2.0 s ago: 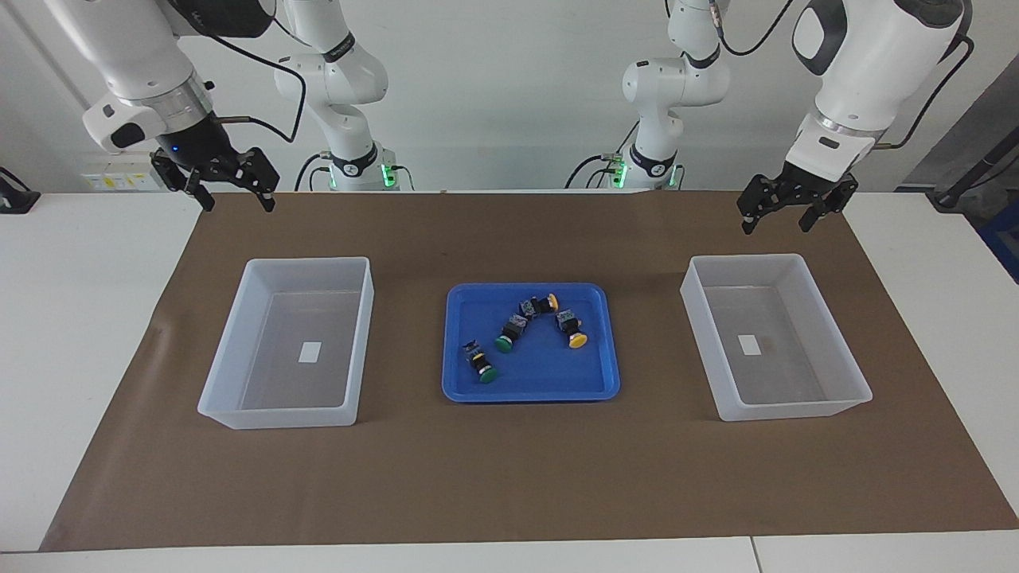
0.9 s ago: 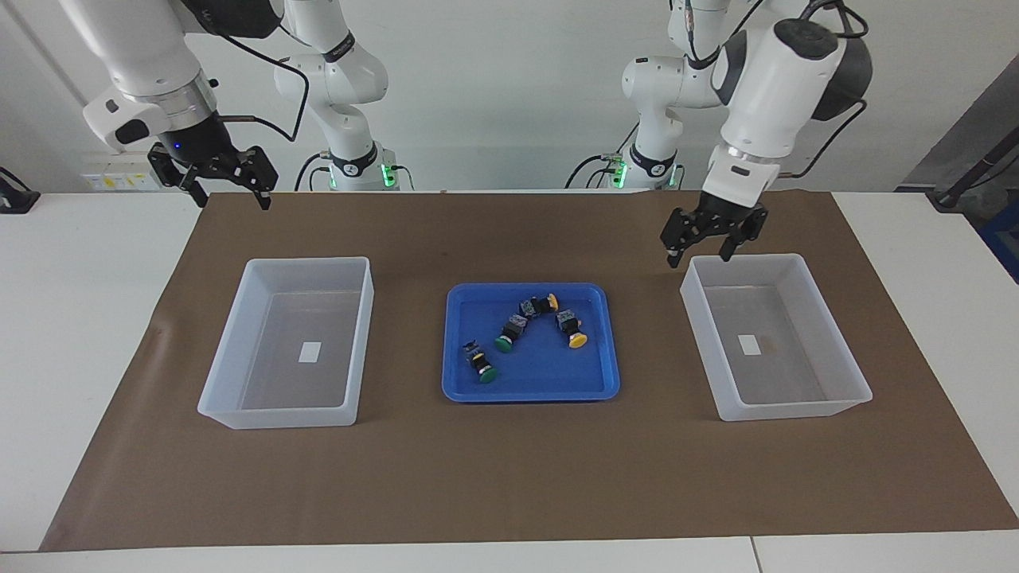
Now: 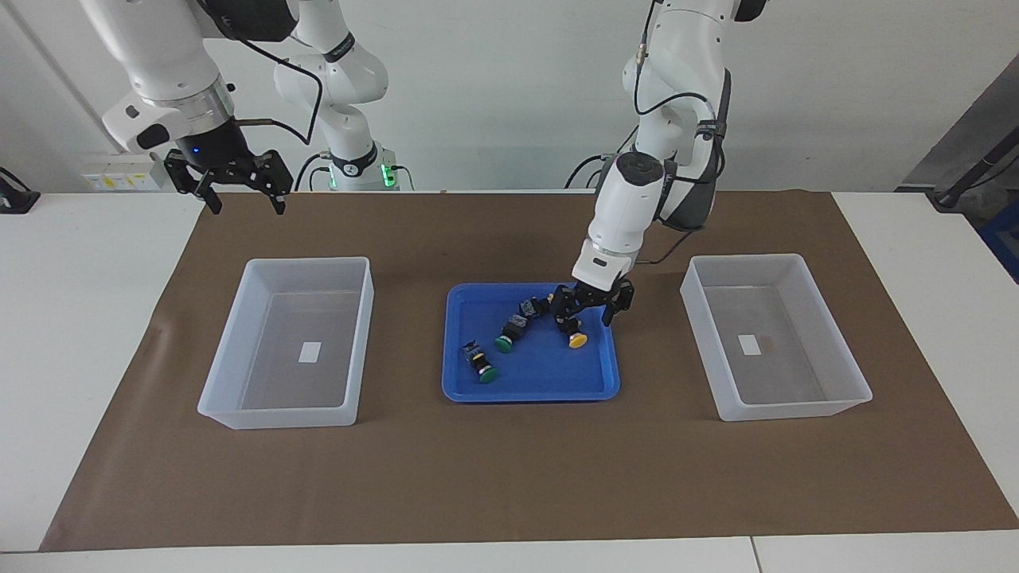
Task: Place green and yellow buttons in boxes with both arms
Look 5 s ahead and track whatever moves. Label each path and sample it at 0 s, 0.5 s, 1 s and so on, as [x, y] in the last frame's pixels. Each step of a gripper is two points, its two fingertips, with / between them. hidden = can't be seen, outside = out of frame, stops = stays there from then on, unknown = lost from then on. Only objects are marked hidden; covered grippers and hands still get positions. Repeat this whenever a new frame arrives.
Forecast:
green push button: [479, 361] [479, 361] [479, 361] [479, 361] [479, 361] [479, 361] [481, 361] [441, 351] [340, 348] [294, 366] [285, 374]
yellow push button: [572, 329] [572, 329] [572, 329] [577, 333] [613, 339] [715, 338] [750, 336] [739, 338] stops
robot's left gripper: [564, 329]/[604, 324] [549, 326]/[588, 321] [550, 335]/[586, 330] [558, 339]/[576, 337] [590, 349]/[607, 344] [707, 343]/[727, 339] [753, 340]/[772, 338] [725, 338]/[760, 336] [740, 319]/[785, 315] [656, 319]/[692, 299] [607, 324]/[623, 291]
robot's right gripper: [219, 209]/[278, 210] [260, 245]/[318, 241] [352, 302]/[404, 292] [430, 343]/[477, 328] [459, 354]/[499, 332] [460, 364]/[494, 342] [472, 361]/[485, 352] [442, 347]/[458, 340] [328, 338]/[346, 333] [282, 359]/[299, 356] [277, 368]/[294, 365]

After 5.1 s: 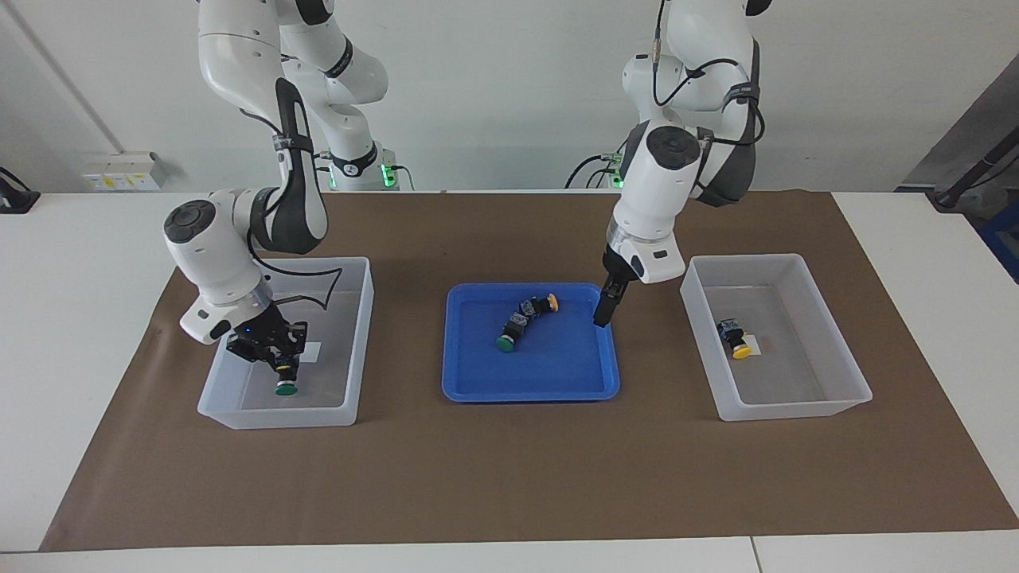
green push button: [511, 333] [511, 333] [511, 333] [511, 333] [511, 333] [508, 336] [508, 336] [508, 336] [508, 336] [502, 330] [408, 307]
yellow push button: [540, 306] [540, 306] [540, 306] [540, 306] [540, 306] [537, 304] [572, 324] [680, 337] [777, 328] [801, 323] [775, 330]
robot's left gripper: [601, 324]/[615, 290] [570, 309]/[566, 276] [552, 306]/[544, 276] [546, 326]/[538, 297] [544, 328]/[535, 300] [534, 318]/[532, 311] [571, 338]/[568, 333] [682, 351]/[680, 345] [770, 340]/[773, 335] [800, 328]/[806, 326] [762, 338]/[768, 337]
robot's right gripper: [278, 368]/[295, 365] [257, 367]/[304, 359] [293, 330]/[340, 329] [370, 307]/[414, 314] [403, 298]/[445, 307] [437, 301]/[474, 315] [469, 313]/[502, 328] [494, 315]/[526, 330] [505, 327]/[526, 336] [507, 324]/[522, 331] [409, 300]/[429, 300]

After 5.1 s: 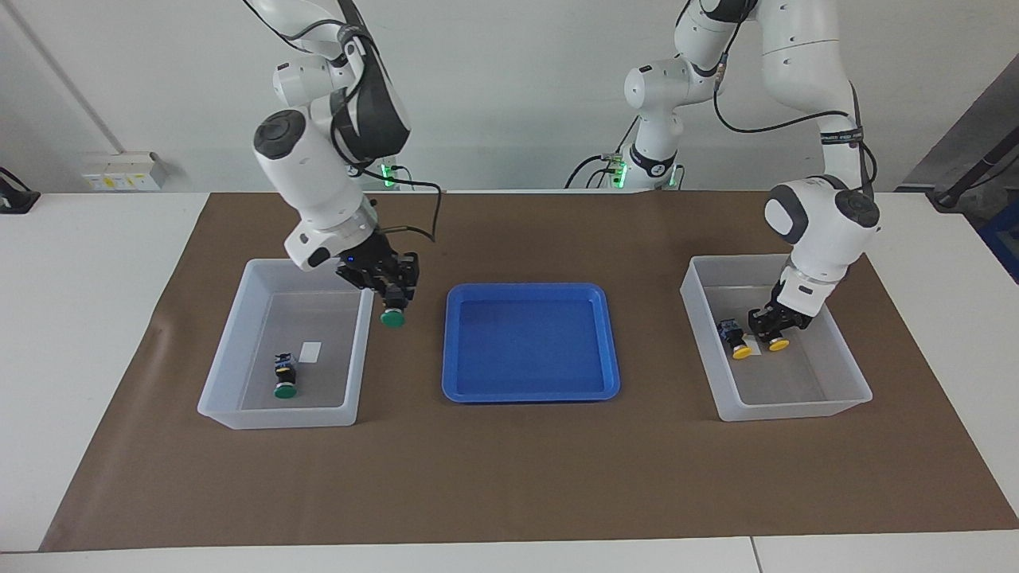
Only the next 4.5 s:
green push button: [393, 304] [328, 311] [319, 321] [316, 330] stops
robot's left gripper: [762, 340]/[768, 339] [762, 338]/[792, 335] [780, 289]/[827, 287] [769, 231]/[821, 231] [750, 216]/[801, 215] [752, 215]/[803, 213] [779, 218]/[830, 215] [789, 236]/[843, 233] [788, 244]/[841, 241] [791, 227]/[846, 223]
robot's right gripper: [393, 298]/[414, 298] [316, 307]/[337, 301] [313, 318]/[333, 312] [304, 327]/[330, 320] [273, 327]/[321, 318] [245, 282]/[299, 282] [213, 220]/[272, 223] [205, 210]/[264, 213] stops

